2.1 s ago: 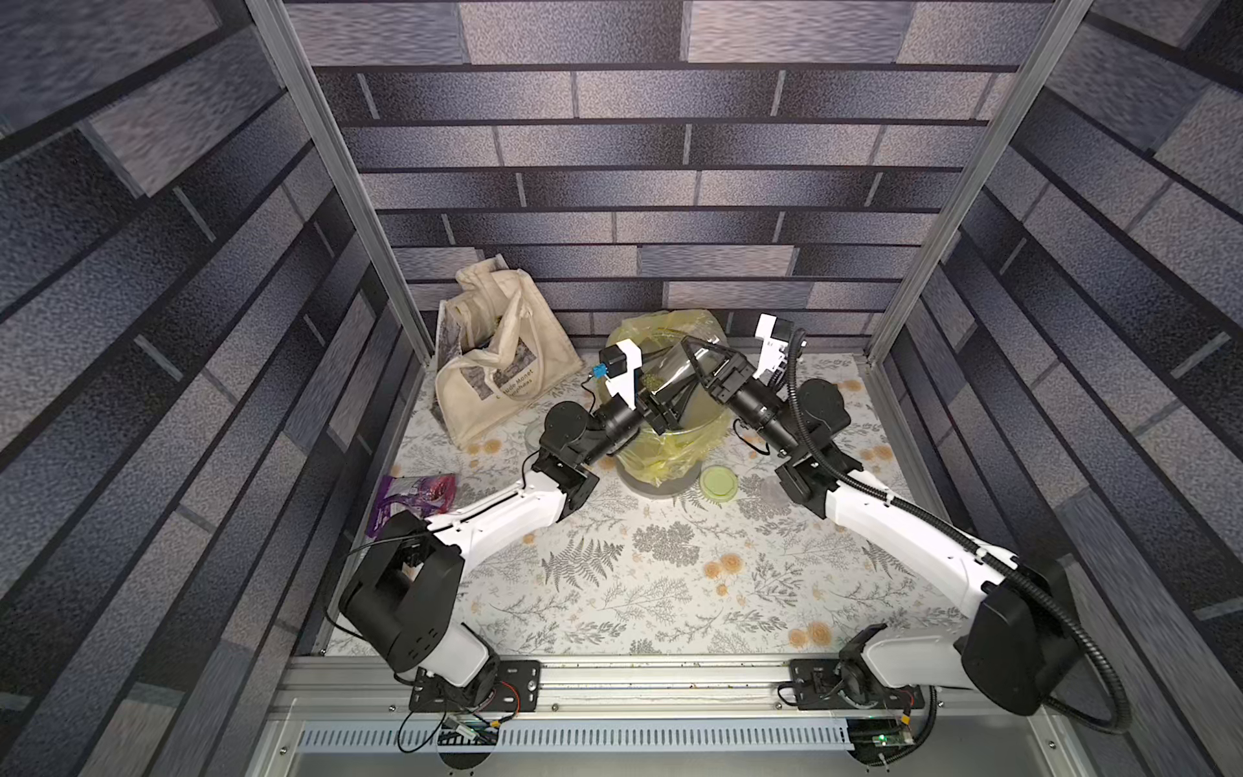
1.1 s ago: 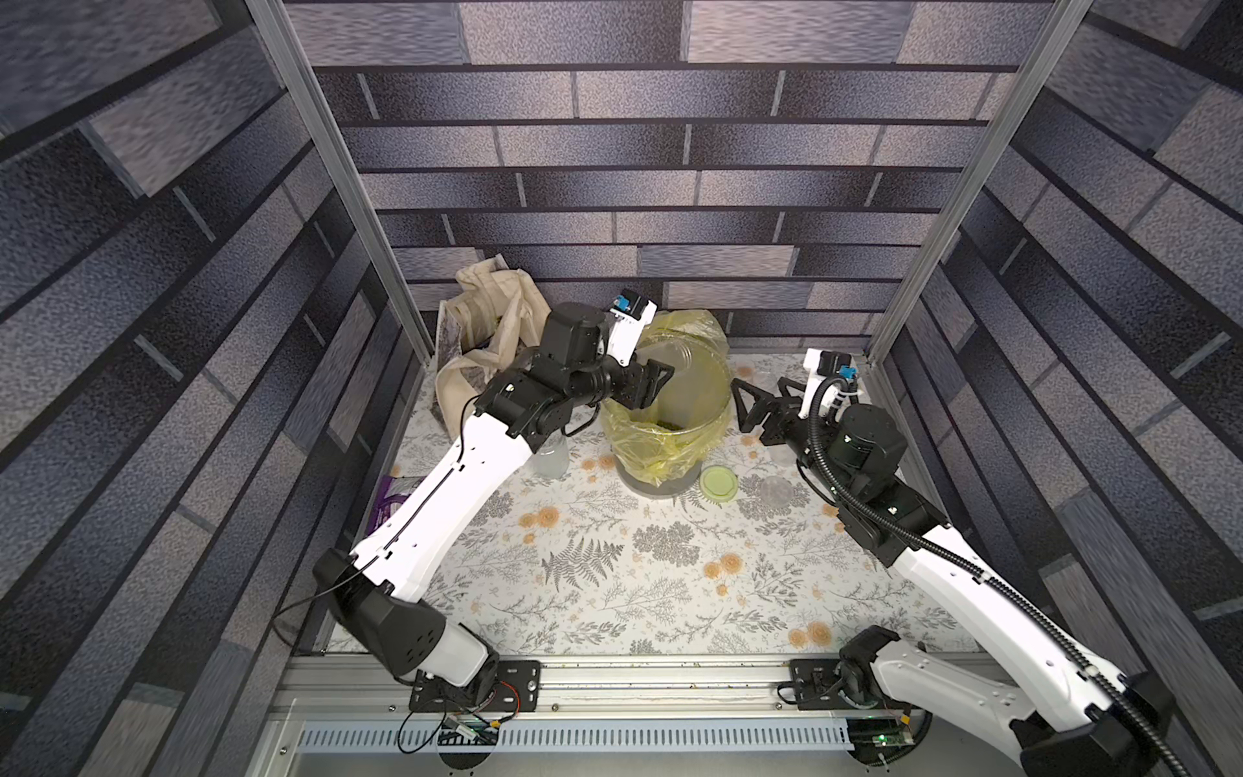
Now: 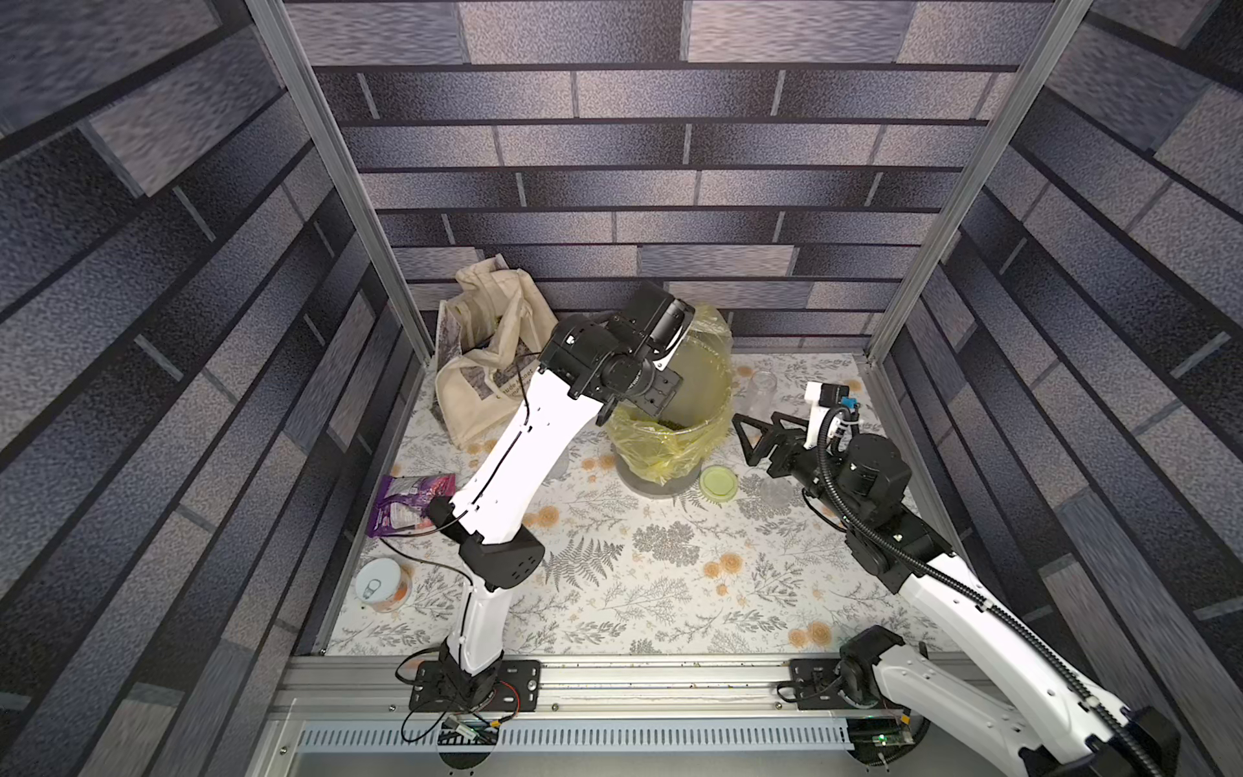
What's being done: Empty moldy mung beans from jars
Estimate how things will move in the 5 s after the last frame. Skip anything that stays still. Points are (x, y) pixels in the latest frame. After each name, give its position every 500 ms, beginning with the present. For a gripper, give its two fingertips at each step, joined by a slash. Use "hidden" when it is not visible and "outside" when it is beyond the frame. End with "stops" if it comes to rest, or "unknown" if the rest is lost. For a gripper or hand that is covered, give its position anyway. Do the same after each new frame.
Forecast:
clear jar: hidden hidden (707, 365) (707, 371) (708, 382) (709, 392) (710, 399) (725, 400) (743, 400) (757, 400) (757, 400)
robot's left gripper: (632, 369)/(663, 392) (652, 381)/(684, 406) (693, 350)/(724, 382) (710, 369)/(736, 404) (718, 373)/(742, 409) (705, 358)/(743, 411) (697, 367)/(736, 413) (631, 357)/(684, 389) (588, 376)/(641, 401) (583, 389)/(635, 413) (577, 391)/(628, 414)
robot's right gripper: (736, 416)/(772, 415) (736, 399)/(757, 400) (740, 370)/(746, 370) (735, 362)/(736, 362) (725, 361)/(726, 362) (718, 360)/(720, 362) (719, 366)/(732, 367) (764, 383)/(791, 382) (790, 440)/(825, 443) (802, 446)/(836, 453) (772, 435)/(803, 439)

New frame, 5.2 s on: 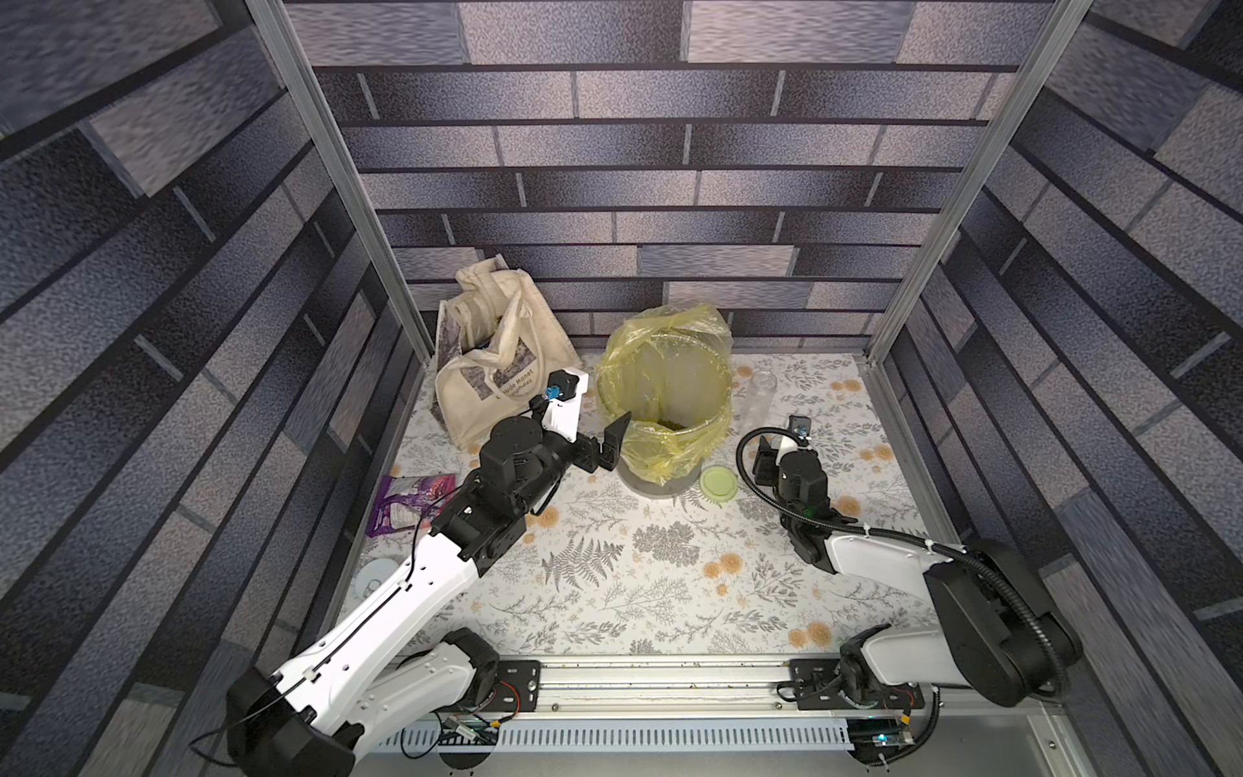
robot's left gripper: (577, 392)/(628, 415) (572, 388)/(623, 410) (569, 388)/(620, 408) (568, 388)/(619, 407) (558, 391)/(609, 409) (526, 408)/(580, 419) (487, 444)/(540, 444) (469, 456)/(519, 451) stops
robot's right gripper: (762, 438)/(792, 441) (752, 433)/(781, 436) (746, 432)/(774, 436) (730, 432)/(776, 435) (749, 421)/(800, 424) (813, 446)/(870, 456) (819, 465)/(872, 475) (801, 461)/(850, 467) (798, 449)/(847, 456) stops

